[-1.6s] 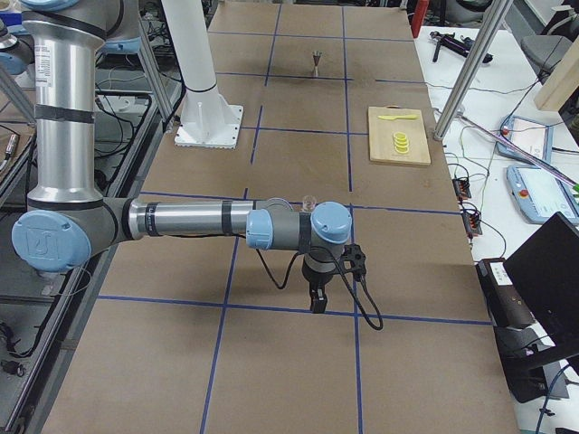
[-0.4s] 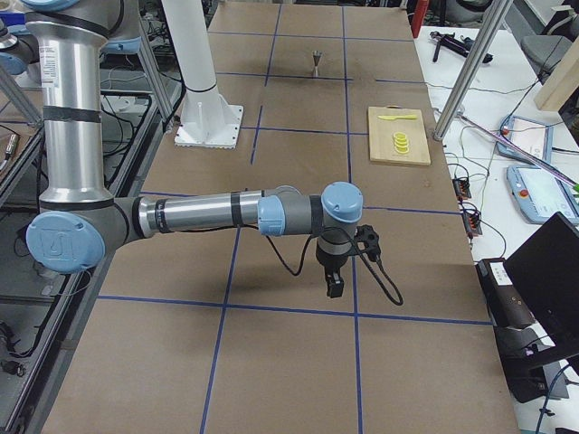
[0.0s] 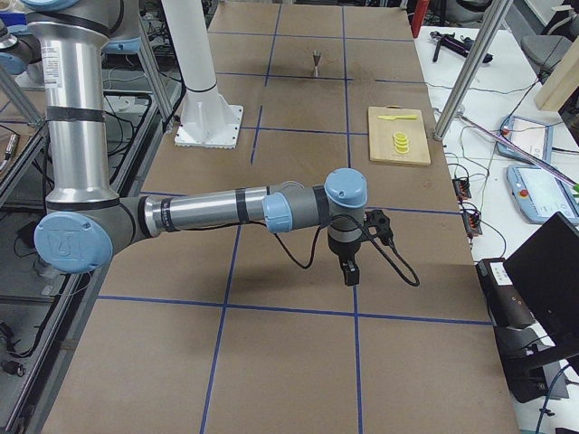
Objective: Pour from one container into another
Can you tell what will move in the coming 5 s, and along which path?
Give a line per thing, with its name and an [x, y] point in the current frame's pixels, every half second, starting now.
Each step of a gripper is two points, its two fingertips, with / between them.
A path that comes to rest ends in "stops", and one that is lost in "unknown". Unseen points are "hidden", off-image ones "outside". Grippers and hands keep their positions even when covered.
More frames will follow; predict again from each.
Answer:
robot's left gripper: outside outside [349, 7]/[341, 14] [338, 33]/[334, 40] [329, 37]/[327, 46] [322, 46]/[320, 55] [317, 54]/[315, 63] [316, 62]/[314, 71] [316, 64]/[314, 74] stops

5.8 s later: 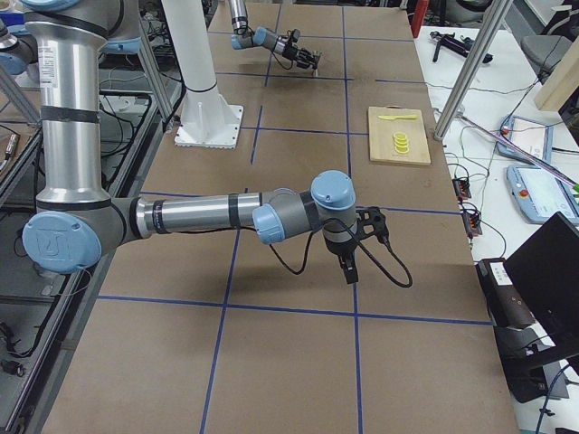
metal jigger: [317, 64] [317, 64] [317, 64] [316, 62] [316, 60] [318, 68] [320, 76] [323, 86] [326, 95] [324, 99] [324, 99]
robot's left gripper: [318, 67]/[316, 72] [318, 67]/[317, 72] [318, 68]/[317, 70] [318, 65]/[318, 67] [317, 69]/[315, 71] [315, 80]/[313, 82] [323, 81]/[319, 82] [328, 96]/[324, 97] [329, 104]/[324, 105] stops
robot's right gripper: [342, 251]/[351, 279] [342, 250]/[351, 279] [342, 250]/[351, 279] [342, 250]/[351, 279] [342, 250]/[351, 279] [343, 248]/[352, 277] [347, 240]/[358, 268] [351, 218]/[359, 246] [336, 169]/[339, 194] [322, 160]/[322, 181] [316, 161]/[317, 182]

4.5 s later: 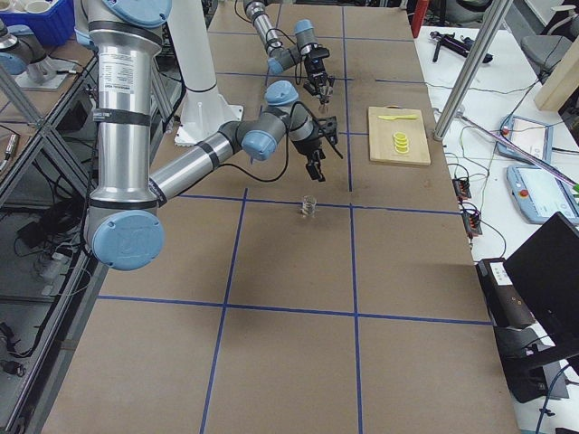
small clear glass cup: [308, 206] [308, 206] [308, 206] [308, 206] [308, 206] [308, 206] [308, 206] [308, 206] [310, 205] [317, 199] [325, 194]
robot's right gripper: [323, 160]/[323, 181] [316, 161]/[317, 182] [319, 165]/[321, 184] [317, 177]/[319, 195] [311, 189]/[313, 206] [307, 196]/[310, 213] [309, 197]/[311, 213] [310, 201]/[312, 214] [312, 202]/[313, 212] [312, 196]/[314, 206] [320, 187]/[323, 196]

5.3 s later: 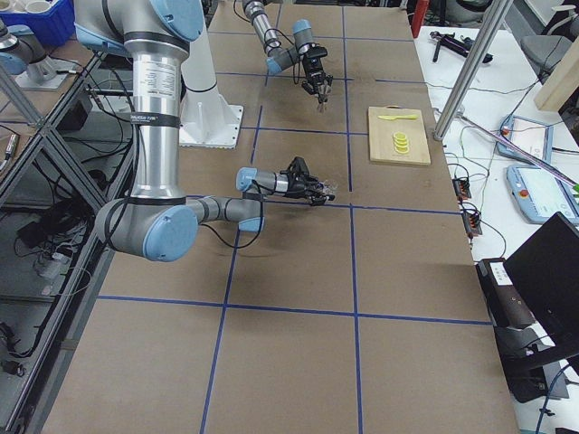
small clear glass cup: [329, 190] [345, 155] [345, 124] [338, 110] [333, 101] [328, 93] [327, 90] [327, 88] stops
robot's right gripper: [331, 189]/[335, 198] [351, 158]/[356, 166] [348, 125]/[353, 133] [334, 105]/[339, 110] [328, 100]/[332, 102] [328, 98]/[332, 98] [327, 98]/[331, 96] [328, 97]/[332, 93] [329, 95]/[333, 90] stops

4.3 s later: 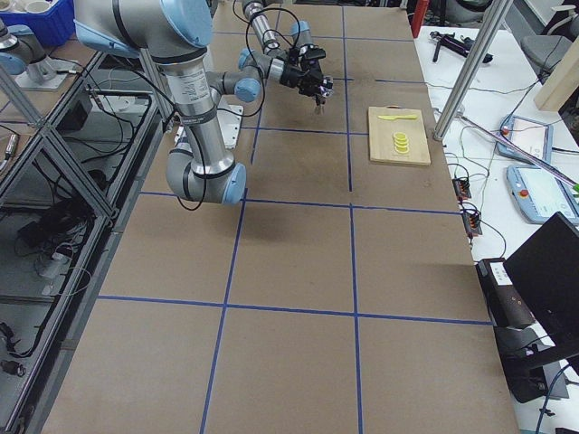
small clear glass cup: [327, 86] [326, 85] [326, 85] [326, 84] [326, 84] [326, 83] [327, 77] [327, 72] [328, 74] [329, 82] [329, 94]
robot's right gripper: [328, 94]/[332, 88] [327, 94]/[331, 87] [327, 94]/[331, 85] [327, 94]/[331, 85] [327, 93]/[331, 84] [327, 93]/[331, 84] [328, 86]/[332, 77] [328, 80]/[333, 72] [329, 74]/[334, 71] [330, 80]/[334, 84] [329, 102]/[331, 108]

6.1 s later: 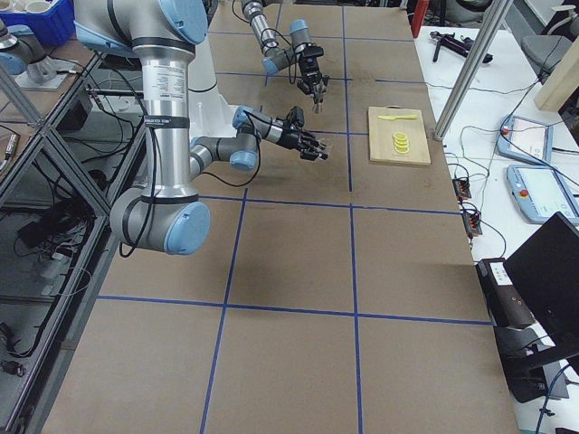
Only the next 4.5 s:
metal jigger: [318, 99] [317, 100] [317, 100] [316, 99] [315, 84] [314, 70] [316, 56] [319, 44] [320, 35] [311, 42]
small clear glass cup: [324, 149] [321, 169] [318, 190] [317, 190] [317, 186] [317, 181] stops
robot's left gripper: [321, 105]/[316, 106] [320, 106]/[316, 106] [319, 106]/[315, 107] [319, 107]/[314, 108] [317, 99]/[313, 99] [318, 80]/[314, 81] [315, 62]/[312, 63] [325, 44]/[322, 46] [323, 40]/[322, 41] [314, 47]/[313, 49]
robot's right gripper: [326, 147]/[327, 156] [325, 174]/[326, 183] [320, 191]/[322, 200] [320, 189]/[321, 198] [320, 182]/[321, 191] [320, 181]/[322, 190] stops

